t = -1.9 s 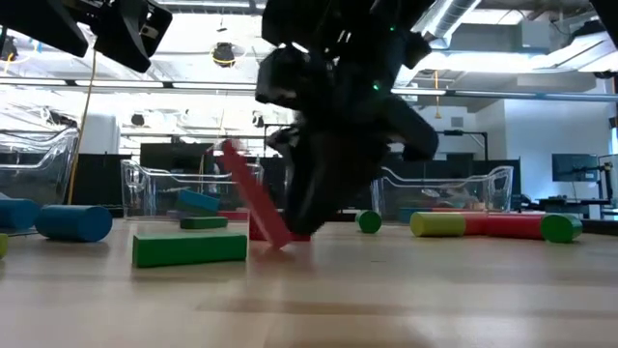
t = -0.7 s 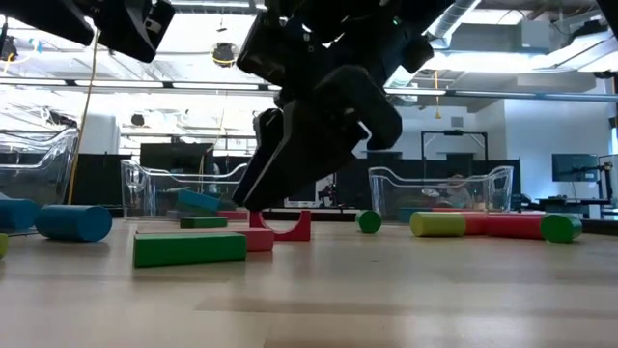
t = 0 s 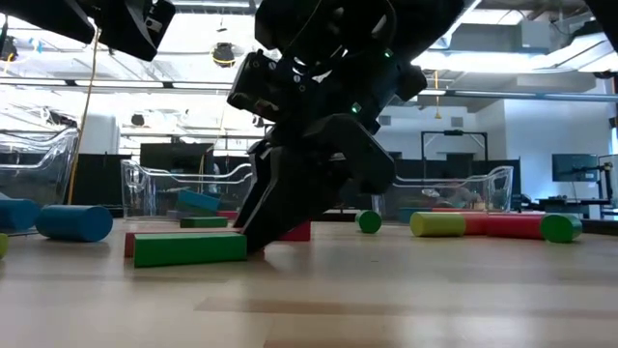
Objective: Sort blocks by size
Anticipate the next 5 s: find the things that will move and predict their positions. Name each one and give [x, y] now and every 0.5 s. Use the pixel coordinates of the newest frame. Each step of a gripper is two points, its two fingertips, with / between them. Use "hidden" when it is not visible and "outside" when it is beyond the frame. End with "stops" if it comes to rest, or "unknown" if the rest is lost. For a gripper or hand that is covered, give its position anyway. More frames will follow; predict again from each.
red rectangular block: [194, 245] [210, 215] [262, 85] [276, 8] [276, 3] [277, 3] [277, 4] [275, 9] [263, 34] [239, 84] [214, 133]
robot's left gripper: [150, 54]/[96, 39] [151, 52]/[97, 37] [198, 14]/[160, 11] outside/[214, 1] outside/[262, 24] outside/[267, 15] [269, 4]/[266, 16] [268, 7]/[266, 16] [262, 34]/[260, 41] [231, 67]/[230, 70] [189, 151]/[190, 153]
robot's right gripper: [247, 261]/[238, 252] [270, 239]/[263, 233] [300, 82]/[294, 88] [311, 3]/[309, 24] outside/[307, 21] outside/[307, 21] outside/[308, 21] [318, 13]/[320, 42] [342, 32]/[341, 57] [394, 3]/[386, 32] outside/[395, 22]

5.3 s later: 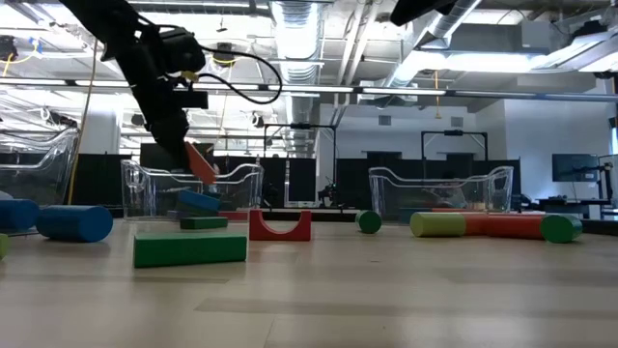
red rectangular block: [199, 162] [206, 190] [211, 211] stops
blue cylinder: [74, 223] [74, 223] [74, 223] [74, 223] [74, 223] [74, 223] [74, 223] [73, 223] [86, 214] [143, 174] [198, 116]
robot's left gripper: [185, 163]/[186, 164] [186, 158]/[188, 162] [202, 122]/[199, 118] [178, 130]/[161, 122] [149, 171]/[121, 169] [118, 173]/[84, 169] [100, 188]/[63, 185] [94, 211]/[54, 207] [103, 240]/[71, 242] [157, 200]/[133, 200] [223, 127]/[204, 125]
robot's right gripper: outside/[394, 23] outside/[393, 23] outside/[393, 23] outside/[388, 25] outside/[387, 23] outside/[389, 24] outside/[397, 15] outside/[397, 15] outside/[396, 14] outside/[400, 13] [430, 8]/[418, 33]

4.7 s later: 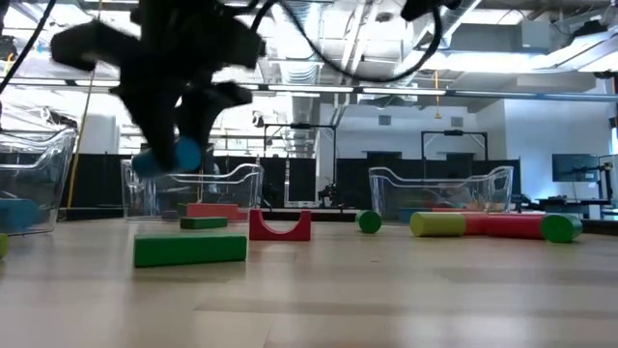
blue cylinder: [166, 158] [215, 89] [216, 39] hidden hidden hidden hidden hidden hidden hidden hidden
robot's left gripper: [186, 171]/[164, 170] [239, 98]/[222, 96] [240, 45]/[224, 40] outside outside outside outside outside [0, 16]/outside outside outside
robot's right gripper: outside/[404, 18] [432, 3]/[420, 28] [434, 9]/[427, 23] stops

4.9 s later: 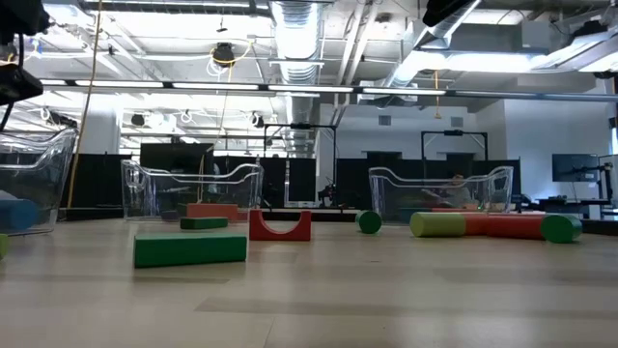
robot's left gripper: outside outside outside [19, 21]/outside [49, 29]/outside [95, 48]/[49, 28] [149, 76]/[112, 65] [173, 114]/[138, 108] [227, 97]/[209, 96] [231, 103]/[216, 108] [227, 107]/[213, 111]
robot's right gripper: [432, 9]/[426, 23] [432, 10]/[425, 24] [432, 10]/[425, 24] [432, 10]/[425, 24] [432, 16]/[426, 28] [461, 57]/[454, 61] [504, 156]/[488, 151] [474, 136]/[452, 142] [412, 77]/[406, 75] [356, 31]/[347, 43] [404, 41]/[388, 60]

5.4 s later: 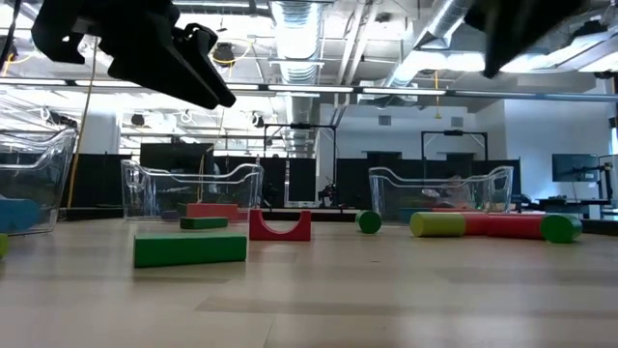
red arch block: hidden hidden hidden hidden [614, 246] [612, 209] [504, 128] [404, 130] [342, 87] [310, 68] [318, 78]
robot's left gripper: [232, 103]/[218, 105] [246, 119]/[230, 123] [265, 93]/[250, 95] [267, 93]/[253, 96] [265, 95]/[250, 97] [267, 92]/[252, 94] [294, 45]/[280, 36] [307, 43]/[289, 27] [310, 57]/[295, 40] [309, 56]/[291, 39] [311, 59]/[299, 49]
robot's right gripper: [523, 41]/[483, 75] outside outside outside outside outside [555, 132]/[526, 129] [434, 137]/[425, 130] [358, 80]/[357, 77] [329, 75]/[331, 72] [345, 88]/[346, 84]

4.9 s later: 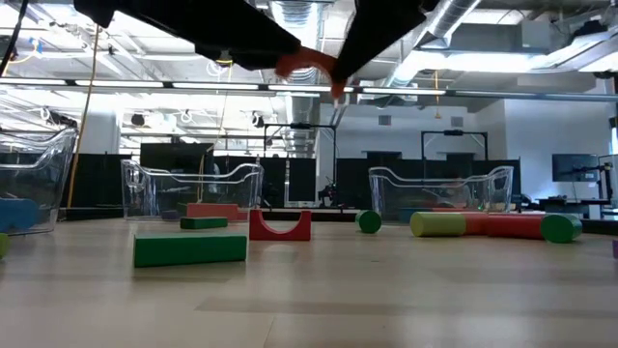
red arch block: [312, 71] [342, 108] [352, 107] [380, 97] [404, 126] [425, 167] [439, 194] [443, 202] [444, 207] [446, 212] [446, 213]
robot's left gripper: [310, 62]/[298, 50] [305, 68]/[298, 68] [263, 49]/[255, 46] [236, 95]/[221, 93] [225, 86]/[201, 79] [219, 83]/[192, 74] [203, 76]/[159, 59] [138, 26]/outside [140, 29]/outside [140, 29]/outside [145, 28]/outside
robot's right gripper: [337, 80]/[338, 77] [363, 115]/[363, 107] [366, 109]/[370, 103] [394, 96]/[399, 91] [415, 123]/[421, 119] [433, 168]/[440, 164] [446, 196]/[454, 194] [447, 200]/[455, 198] [442, 201]/[454, 199] [442, 201]/[454, 199] [441, 194]/[451, 187]

